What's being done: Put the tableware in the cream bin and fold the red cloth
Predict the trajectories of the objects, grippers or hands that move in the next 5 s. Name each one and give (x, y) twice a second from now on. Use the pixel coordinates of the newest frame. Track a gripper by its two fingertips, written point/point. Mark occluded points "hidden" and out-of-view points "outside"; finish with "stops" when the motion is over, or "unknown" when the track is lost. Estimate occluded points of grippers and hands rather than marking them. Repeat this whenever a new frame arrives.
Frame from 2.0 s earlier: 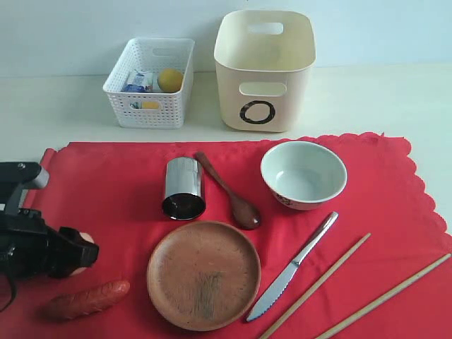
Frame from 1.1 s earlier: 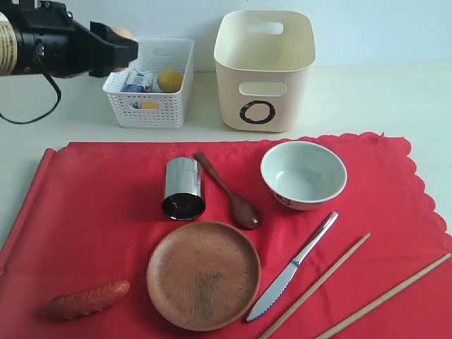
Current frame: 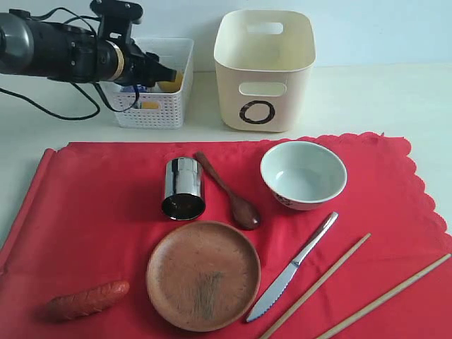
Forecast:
red sausage: (88, 300) (88, 300) (88, 300) (88, 300) (88, 300) (88, 300) (88, 300) (88, 300) (94, 279) (108, 225) (122, 172)
robot's left gripper: (135, 66)/(160, 72) (129, 73)/(170, 83) (123, 65)/(165, 74) (76, 22)/(76, 22) (82, 139)/(82, 139) (85, 266)/(86, 266) (81, 293)/(98, 305) (71, 280)/(102, 302) (86, 293)/(101, 307) (90, 284)/(106, 297) (117, 187)/(134, 196)

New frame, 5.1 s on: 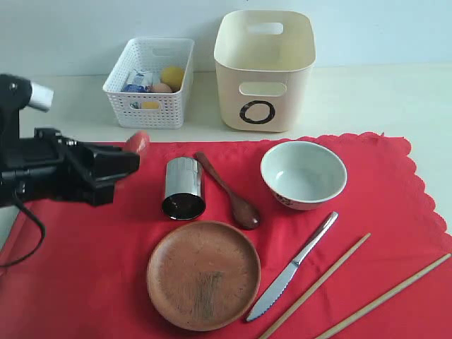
red sausage: (124, 161) (135, 76) (141, 23) (154, 46) (160, 89) (160, 89) (160, 89) (160, 89) (160, 89) (160, 89) hidden
robot's left gripper: (121, 159)/(138, 167) (124, 40)/(144, 48) (135, 13)/(154, 17) (148, 35)/(165, 37) (122, 57)/(162, 58) (106, 72)/(149, 75) (98, 61)/(99, 61) (82, 101)/(82, 101) (154, 139)/(155, 139) (212, 134)/(230, 141) (179, 146)/(226, 168)

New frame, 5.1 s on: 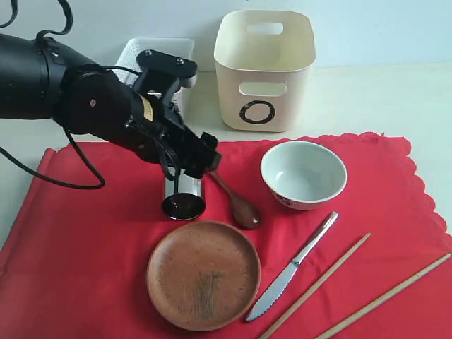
steel cup: (184, 189) (177, 187) (178, 185) (182, 145) (208, 47) (243, 28) (264, 17) hidden hidden (279, 58) (279, 58)
robot's left gripper: (166, 148)/(213, 168) (158, 179)/(204, 195) (162, 190)/(200, 203) (165, 152)/(205, 164) (201, 58)/(243, 64) (237, 16)/(279, 19) (245, 27)/(284, 31) (242, 36)/(281, 39) (227, 12)/(266, 12) (221, 4)/(278, 2) (201, 7)/(262, 7)

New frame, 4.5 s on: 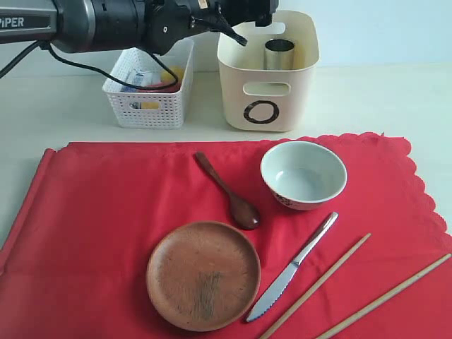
white ceramic bowl: (304, 175) (304, 175) (304, 175) (304, 175) (304, 175) (304, 175) (310, 183) (304, 141) (291, 65) (281, 6) (274, 36)
robot's left gripper: (221, 4)/(278, 2) (201, 7)/(262, 7) (170, 39)/(233, 51) (207, 113)/(266, 131) (249, 173)/(304, 192) (250, 175)/(304, 194) (271, 181)/(281, 185) (280, 172)/(283, 173) (270, 56)/(274, 56) outside (234, 19)/(257, 19)

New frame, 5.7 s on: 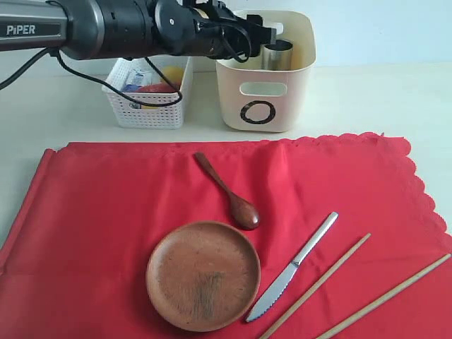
brown wooden plate: (203, 275) (203, 275) (203, 275) (203, 275) (203, 275) (207, 278) (211, 272) (241, 219) (273, 115) (255, 6) (251, 39)
robot's left gripper: (230, 41)/(269, 41) (223, 44)/(263, 53) (162, 146)/(193, 169) (155, 201)/(180, 225) (176, 231)/(197, 254) (185, 239)/(190, 245) (185, 238)/(189, 243) (208, 185)/(211, 188) (252, 60)/(257, 61) outside (213, 23)/(218, 21)

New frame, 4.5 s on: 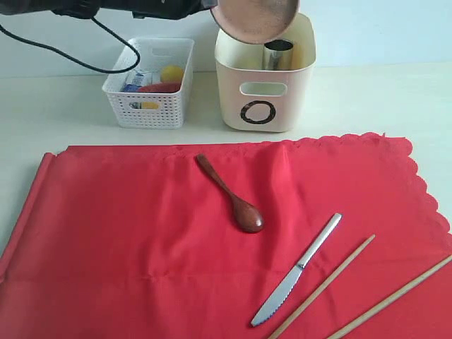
brown wooden plate: (255, 6) (251, 39) (258, 75) (260, 82) stops
steel table knife: (297, 270) (297, 270) (297, 270) (297, 270) (297, 270) (297, 270) (297, 270) (295, 268) (291, 261) (291, 249) (293, 230)
wooden chopstick: (321, 288) (321, 288) (321, 288) (321, 288) (321, 288) (321, 288) (321, 288) (321, 288) (321, 288) (322, 288) (330, 286)
wooden chopstick: (391, 299) (391, 299) (391, 299) (391, 299) (391, 299) (391, 299) (391, 299) (390, 299) (389, 299) (387, 298) (383, 293)
robot's left gripper: outside (213, 23)/(218, 21) (211, 40)/(247, 29) (235, 56)/(236, 56) (246, 106)/(246, 106) (282, 210)/(282, 210) (317, 277)/(317, 277) (313, 240)/(328, 273) (316, 250)/(320, 259) (316, 250)/(319, 258) (320, 236)/(324, 245)

